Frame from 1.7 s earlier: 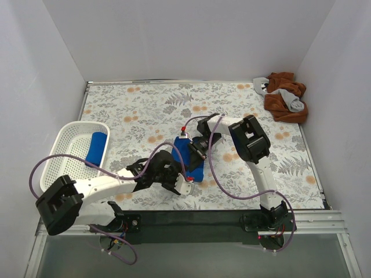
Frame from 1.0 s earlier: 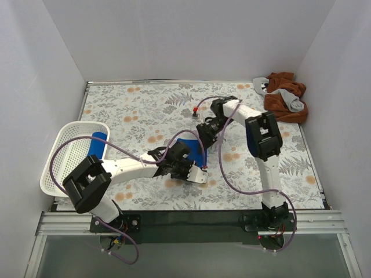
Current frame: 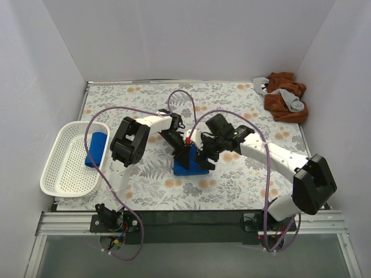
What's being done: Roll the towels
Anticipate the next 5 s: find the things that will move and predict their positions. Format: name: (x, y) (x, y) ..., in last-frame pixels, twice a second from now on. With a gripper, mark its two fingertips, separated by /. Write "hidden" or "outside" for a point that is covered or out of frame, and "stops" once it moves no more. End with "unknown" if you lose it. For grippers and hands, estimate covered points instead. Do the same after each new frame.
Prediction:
blue towel: (191, 160) (192, 160) (192, 159) (192, 162) (192, 164) (193, 165) (194, 169) stops
robot's left gripper: (189, 168)/(189, 170) (189, 168)/(189, 169) (184, 163)/(184, 168) (166, 140)/(168, 148) (181, 161)/(179, 177) (189, 168)/(186, 178) (189, 174)/(187, 179) (190, 169)/(189, 174) (191, 168)/(191, 172) (190, 167)/(190, 170) (184, 162)/(184, 165)
robot's right gripper: (201, 167)/(202, 152) (195, 174)/(194, 164) (195, 170)/(195, 168) (196, 170)/(196, 168) (194, 170)/(194, 170) (194, 173)/(194, 172) (201, 150)/(203, 146) (212, 149)/(216, 141) (197, 166)/(200, 153) (196, 176)/(196, 165) (194, 170)/(194, 168)

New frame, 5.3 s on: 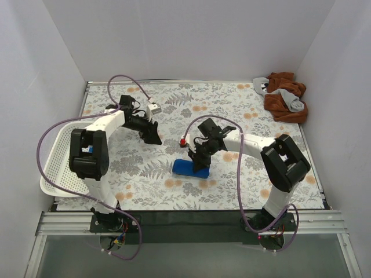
blue towel: (191, 169) (192, 167) (192, 170) (192, 171) (191, 170) (176, 156) (160, 142) (137, 132) (78, 137) (78, 147) (80, 147)
robot's left gripper: (159, 137)/(163, 144) (175, 159)/(174, 175) (190, 162)/(186, 176) (191, 163)/(188, 175) (193, 170)/(189, 179) (196, 171)/(192, 180) (184, 165)/(184, 171) (132, 127)/(137, 131) (77, 139)/(84, 140) (74, 150)/(81, 149) (80, 150)/(87, 149)
robot's right gripper: (193, 170)/(194, 168) (193, 166)/(193, 166) (191, 171)/(191, 171) (192, 170)/(192, 170) (203, 158)/(203, 158) (217, 148)/(220, 143) (228, 140)/(234, 133) (228, 136)/(235, 129) (228, 136)/(236, 129) (229, 138)/(237, 132) (230, 139)/(238, 132)

